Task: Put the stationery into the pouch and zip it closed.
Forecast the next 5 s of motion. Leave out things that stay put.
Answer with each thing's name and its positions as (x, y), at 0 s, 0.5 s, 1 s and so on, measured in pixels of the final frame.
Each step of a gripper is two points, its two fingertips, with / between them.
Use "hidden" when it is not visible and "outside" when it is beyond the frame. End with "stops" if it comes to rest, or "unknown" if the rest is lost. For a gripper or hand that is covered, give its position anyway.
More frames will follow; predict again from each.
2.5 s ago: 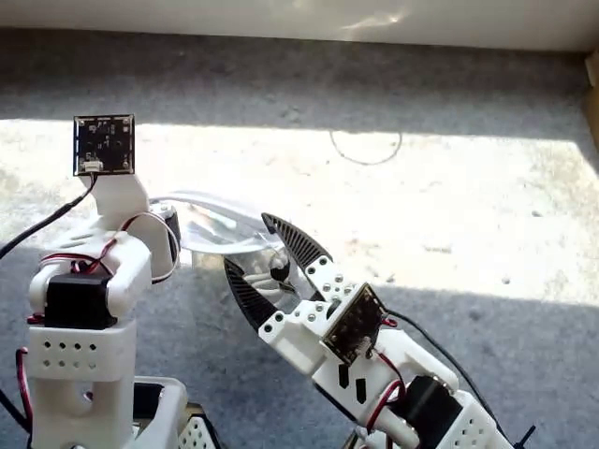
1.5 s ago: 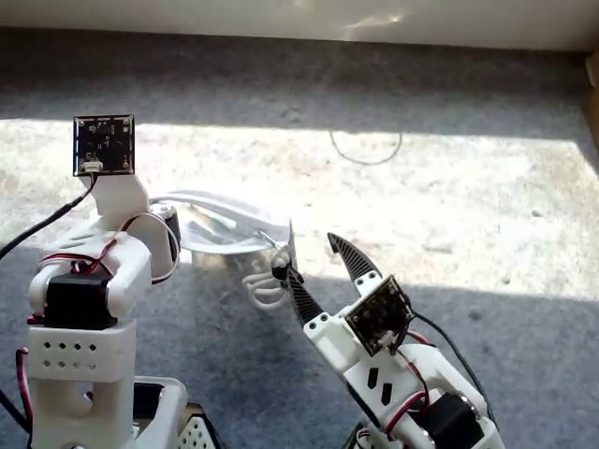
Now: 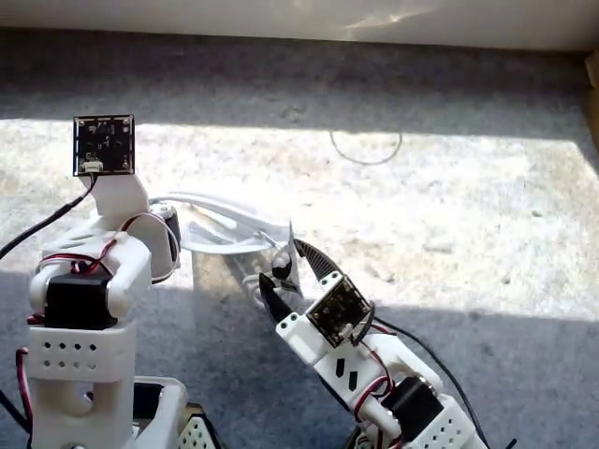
translucent white zipper pouch: (230, 230) (230, 230) (230, 230) (225, 238) (228, 228) (228, 226) (227, 224) (227, 225) (226, 226) (239, 223) (255, 219)
left gripper: (140, 203)/(153, 206) (141, 203)/(153, 206) (141, 203)/(153, 206) (136, 202)/(148, 205) (139, 203)/(152, 206) (139, 203)/(152, 206) (139, 203)/(152, 206) (143, 203)/(156, 205) (147, 204)/(161, 205) (174, 194)/(188, 196) (213, 190)/(249, 205)
right gripper: (261, 273)/(294, 239) (260, 272)/(295, 239) (260, 266)/(296, 232) (262, 268)/(284, 255) (269, 275)/(291, 256) (267, 271)/(290, 252) (265, 268)/(289, 247) (273, 274)/(292, 258) (281, 281)/(295, 268) (277, 301)/(291, 287) (281, 313)/(297, 298)

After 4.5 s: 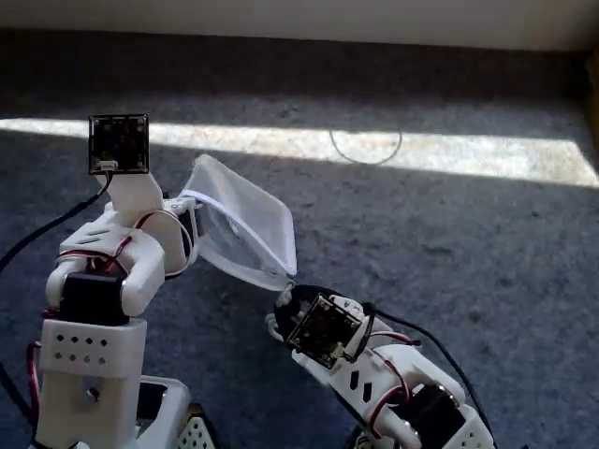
translucent white zipper pouch: (239, 223) (255, 219) (290, 211) (322, 217) (336, 248) (341, 241) (348, 234) (360, 227) stops
left gripper: (174, 194)/(188, 196) (213, 190)/(249, 205) (263, 199)/(307, 225) (276, 205)/(326, 240) (273, 208)/(325, 249) (251, 209)/(297, 257) (238, 214)/(279, 269) (262, 231)/(300, 288) (291, 230)/(323, 281) (309, 235)/(333, 272) (322, 244)/(333, 263)
right gripper: (277, 301)/(291, 287) (281, 313)/(297, 298) (280, 319)/(295, 307) (280, 320)/(294, 308) (283, 318)/(295, 305) (301, 303)/(315, 289) (320, 290)/(336, 275) (336, 282)/(356, 266) stops

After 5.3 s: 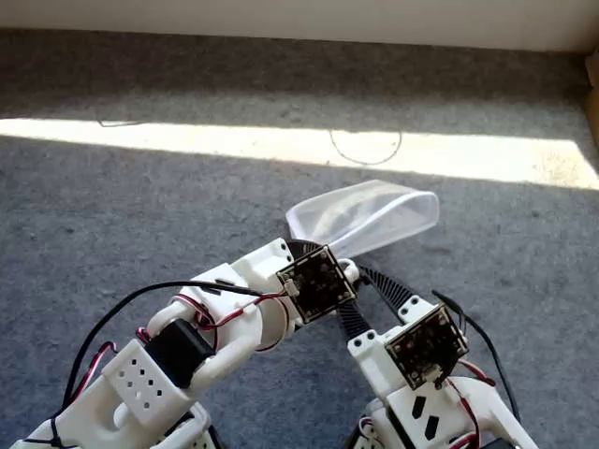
translucent white zipper pouch: (360, 221) (361, 222) (355, 219) (344, 212) (336, 207) stops
left gripper: (329, 250)/(333, 257) (328, 252)/(333, 259) (318, 249)/(323, 256) (303, 242)/(308, 250) (290, 237)/(296, 245) (290, 237)/(296, 245) (291, 236)/(297, 245) stops
right gripper: (338, 282)/(358, 267) (367, 249)/(379, 244) (360, 251)/(374, 242) (331, 277)/(352, 255) (306, 297)/(332, 266) (300, 296)/(319, 270) (304, 279)/(323, 258) (333, 245)/(352, 229) (371, 219)/(385, 211) (410, 194)/(417, 194) (332, 256)/(378, 227)

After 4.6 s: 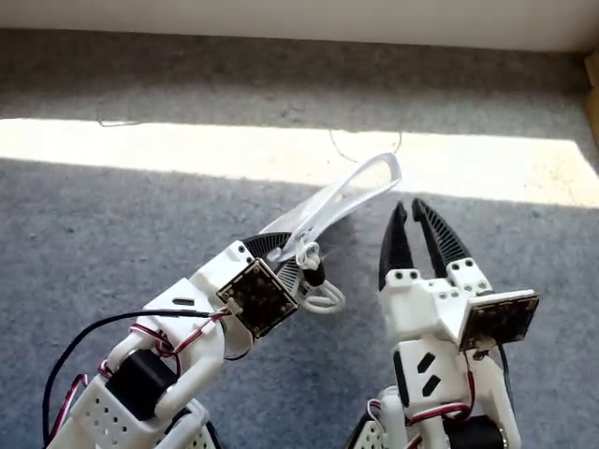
right gripper: (401, 201)/(416, 198) (325, 259)/(369, 228) (289, 271)/(324, 233) (337, 230)/(369, 205) (392, 184)/(420, 175) (335, 246)/(372, 222) (305, 276)/(342, 244) (295, 281)/(326, 245) (301, 267)/(322, 246) (336, 237)/(355, 225) (364, 212)/(387, 202)

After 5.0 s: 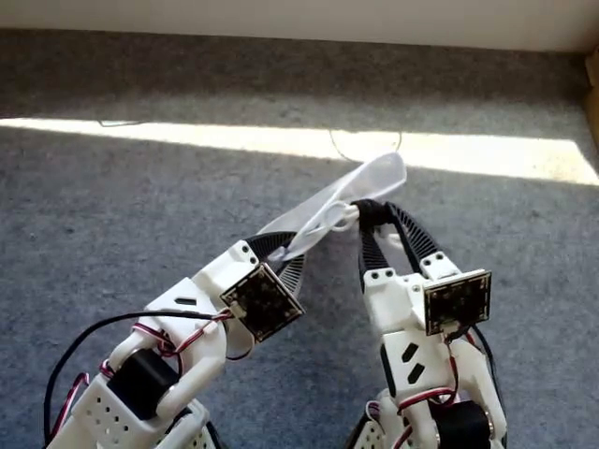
right gripper: (364, 212)/(387, 202) (450, 192)/(457, 193) (440, 207)/(468, 207) (377, 246)/(434, 215) (354, 252)/(405, 214) (341, 250)/(377, 210) (329, 247)/(350, 210) (324, 241)/(334, 223) (338, 234)/(350, 219) (350, 229)/(363, 216) (356, 226)/(369, 213)

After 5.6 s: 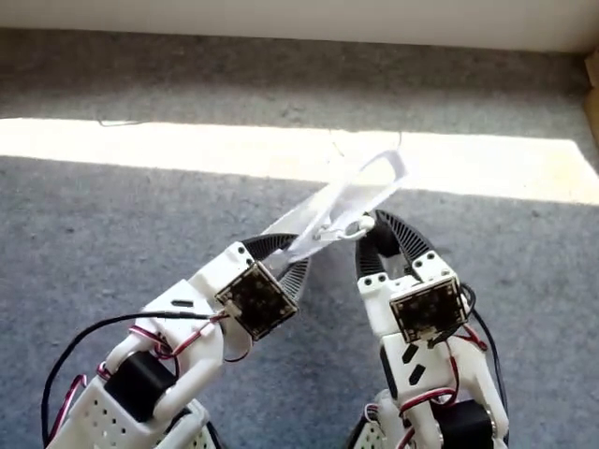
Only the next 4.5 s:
translucent white zipper pouch: (337, 204) (335, 202) (333, 201) (333, 198) (335, 195) (335, 194) (336, 192) (334, 192) stops
left gripper: (301, 236)/(311, 245) (298, 236)/(308, 245) (295, 237)/(304, 244) (291, 236)/(302, 243) (290, 233)/(302, 240) (293, 230)/(305, 237) (297, 227)/(308, 235) (296, 226)/(313, 238) (293, 226)/(321, 243) (299, 229)/(329, 250)
right gripper: (362, 223)/(376, 210) (349, 245)/(363, 233) (336, 267)/(350, 255) (318, 273)/(333, 264) (313, 246)/(330, 239) (342, 206)/(357, 200) (367, 186)/(383, 179) (365, 192)/(382, 186) (350, 208)/(367, 203) (343, 214)/(361, 210)

